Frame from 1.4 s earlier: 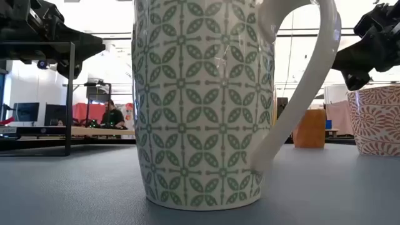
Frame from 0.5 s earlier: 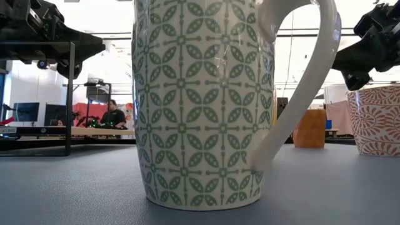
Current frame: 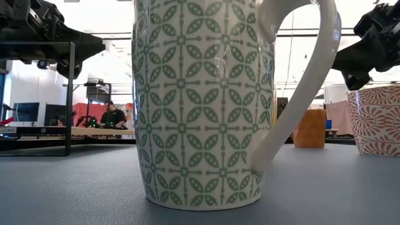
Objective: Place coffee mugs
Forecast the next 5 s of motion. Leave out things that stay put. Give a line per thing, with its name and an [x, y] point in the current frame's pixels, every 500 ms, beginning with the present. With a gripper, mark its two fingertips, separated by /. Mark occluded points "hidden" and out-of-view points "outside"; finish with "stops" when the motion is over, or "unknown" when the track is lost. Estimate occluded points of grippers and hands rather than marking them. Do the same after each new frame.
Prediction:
robot's left gripper: [104, 47]/[102, 43] [104, 47]/[102, 43] [104, 47]/[102, 43] [104, 47]/[102, 43] [104, 47]/[102, 43] [104, 47]/[102, 43] [105, 40]/[102, 36] [106, 17]/[103, 12] [109, 18]/[107, 13] [102, 21]/[100, 15] [72, 11]/[69, 1]

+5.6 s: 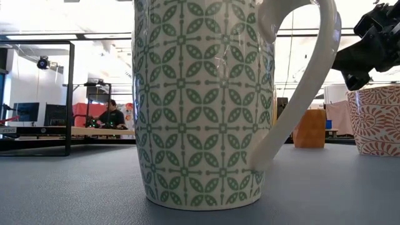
blue mug with white handle: hidden hidden hidden hidden [61, 25] [114, 38] [97, 88] [102, 96] [100, 107] [104, 109] [107, 111]
robot's left gripper: outside outside outside outside [91, 7]/[91, 7] [116, 41]/[116, 41] [90, 82]/[90, 82] [94, 88]/[95, 88] [92, 99]/[92, 99] [97, 105]/[98, 105] [104, 91]/[106, 91]

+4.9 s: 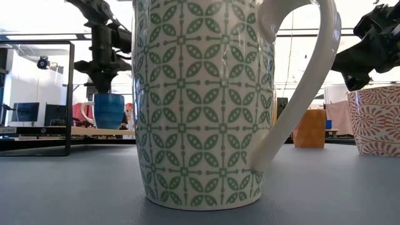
blue mug with white handle: [107, 111] [107, 111] [107, 111] [107, 111] [102, 112] [92, 111] stops
robot's left gripper: [102, 94]/[104, 94] [115, 87]/[116, 86] [116, 95]/[117, 95] [115, 104]/[115, 104] [108, 103]/[108, 103] [100, 103]/[100, 104] [97, 104]/[98, 104] [93, 99]/[97, 99] [116, 85]/[120, 85] [145, 80]/[147, 79] [161, 72]/[161, 70]

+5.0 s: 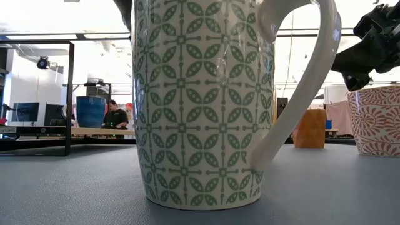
red and white mug: hidden hidden hidden hidden hidden hidden [136, 94] [104, 93] [103, 101] [102, 106] [102, 107]
robot's left gripper: [161, 72]/[161, 70] [173, 70]/[168, 68] [184, 67]/[177, 64] [190, 91]/[183, 90] [191, 100]/[189, 100] [172, 99]/[172, 99] [123, 76]/[122, 76] [98, 77]/[97, 76] [104, 85]/[104, 85] [109, 93]/[109, 92] [97, 78]/[94, 78]

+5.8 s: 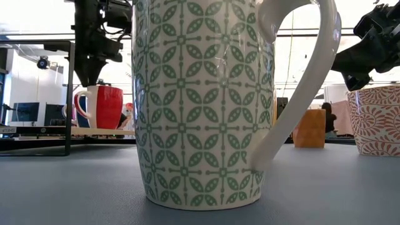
red and white mug: [102, 108] [104, 108] [110, 107] [118, 108] [121, 111] stops
robot's left gripper: [91, 87]/[85, 87] [90, 95]/[86, 95] [99, 95]/[99, 95] [115, 96]/[115, 96] [119, 99]/[119, 99] [121, 97]/[122, 96] [120, 89]/[120, 88] [118, 97]/[118, 96] [121, 97]/[121, 97] [123, 97]/[123, 97] [120, 97]/[120, 97]

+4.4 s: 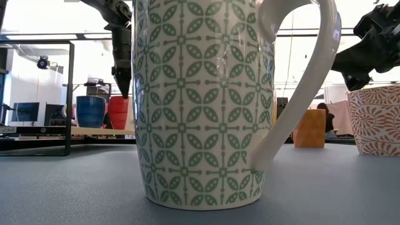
robot's left gripper: [124, 97]/[124, 97] [122, 97]/[122, 97] [122, 93]/[122, 93] [126, 70]/[126, 70] [121, 26]/[121, 26] [123, 25]/[123, 25] [125, 32]/[125, 32] [126, 39]/[126, 39] [125, 35]/[125, 35] [116, 29]/[116, 29] [108, 29]/[108, 29]
robot's right gripper: [327, 76]/[325, 78] [327, 76]/[325, 78] [327, 76]/[325, 78] [327, 76]/[325, 78] [327, 76]/[325, 78] [327, 75]/[325, 78] [322, 17]/[320, 21] [315, 22]/[314, 26] [311, 55]/[312, 58] [334, 71]/[337, 74] [358, 70]/[363, 75]

